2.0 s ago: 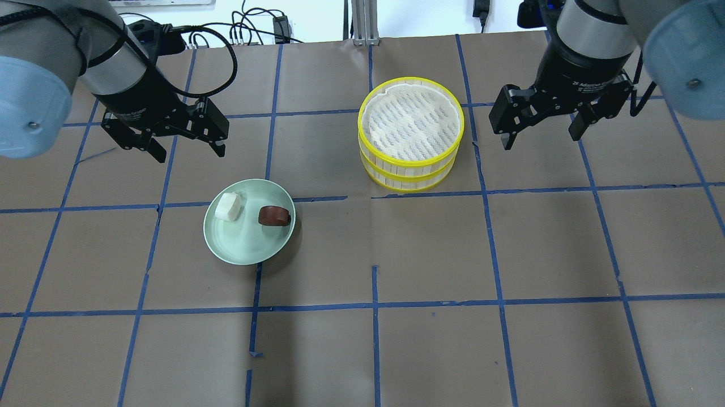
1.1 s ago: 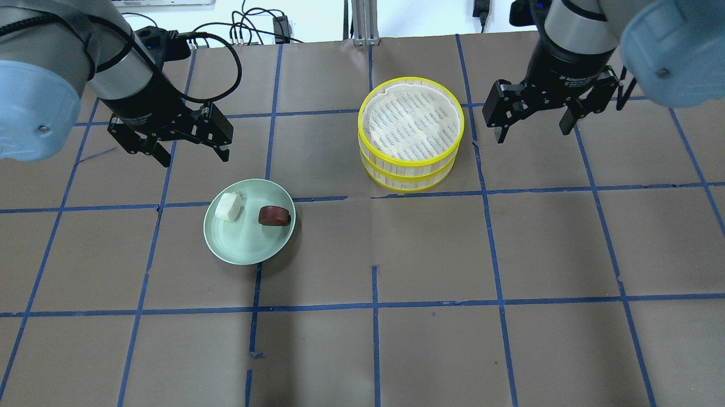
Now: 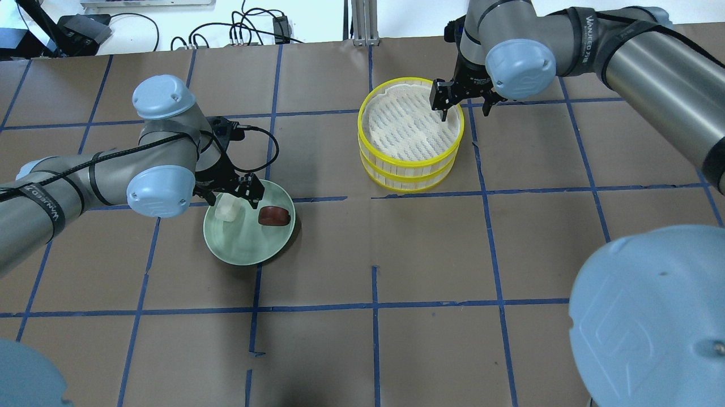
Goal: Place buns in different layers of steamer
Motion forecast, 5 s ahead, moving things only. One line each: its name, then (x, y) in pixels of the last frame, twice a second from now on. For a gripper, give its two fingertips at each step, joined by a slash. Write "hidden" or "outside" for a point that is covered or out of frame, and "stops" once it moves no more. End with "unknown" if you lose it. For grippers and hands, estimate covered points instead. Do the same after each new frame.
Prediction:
white bun: (228, 207) (227, 209) (226, 209) (224, 195) (255, 167) (348, 156) (393, 158) (397, 154) stops
yellow-rimmed steamer layer: (411, 127) (412, 128) (413, 131) (430, 120) (509, 107) (547, 120) (554, 125) (554, 125) (555, 123) (552, 120) (515, 109)
robot's left gripper: (216, 203)/(255, 206) (208, 205)/(245, 208) (212, 207)/(244, 209) (222, 193)/(230, 194) (255, 163)/(258, 162) (348, 148)/(350, 147) (395, 155)/(398, 153) (386, 153)/(413, 142) (375, 150)/(415, 135) (388, 148)/(427, 130) (325, 150)/(365, 147)
robot's right gripper: (444, 117)/(484, 113) (447, 128)/(476, 125) (460, 128)/(464, 128) (476, 114)/(480, 113) (557, 101)/(561, 100) (597, 110)/(601, 109) (598, 114)/(602, 113) (599, 113)/(603, 113) (600, 112)/(604, 111) (599, 110)/(604, 109) (570, 99)/(574, 98)

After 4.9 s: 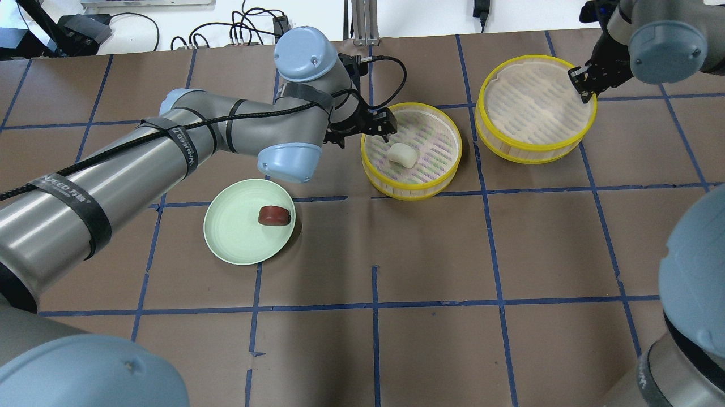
brown bun: (274, 216) (274, 216) (274, 216) (274, 216) (272, 216) (267, 205) (256, 175) (266, 165) (301, 150) (356, 138) (394, 124)
yellow-rimmed steamer layer: (536, 109) (462, 110) (420, 126) (410, 131) (410, 130) (413, 131) stops
robot's left gripper: (346, 145)/(386, 138) (276, 178)/(316, 177) (249, 205)/(288, 204) (249, 207)/(288, 204) (256, 208)/(281, 207) (266, 201)/(271, 200) (255, 168)/(259, 167) (262, 156)/(265, 156) (293, 142)/(297, 141) (351, 127)/(354, 125) (394, 113)/(396, 112)
robot's right gripper: (584, 100)/(588, 99) (516, 106)/(520, 106) (464, 131)/(469, 131) (459, 136)/(463, 136) (459, 133)/(464, 133) (464, 133)/(468, 133) (464, 135)/(469, 136) (461, 136)/(473, 136) (462, 105)/(505, 107) (508, 99)/(570, 101) (509, 108)/(572, 107)

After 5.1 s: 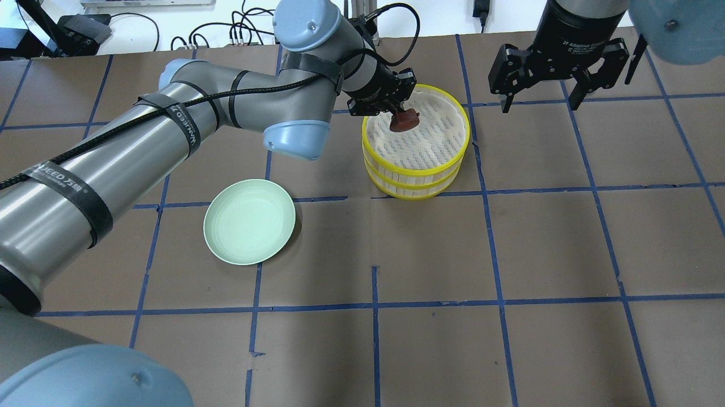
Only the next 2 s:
brown bun: (404, 120) (416, 112) (428, 104) stops
robot's left gripper: (397, 110)/(400, 109) (382, 116)/(414, 100) (335, 109)/(376, 97) (232, 108)/(276, 98) (182, 135)/(233, 128)

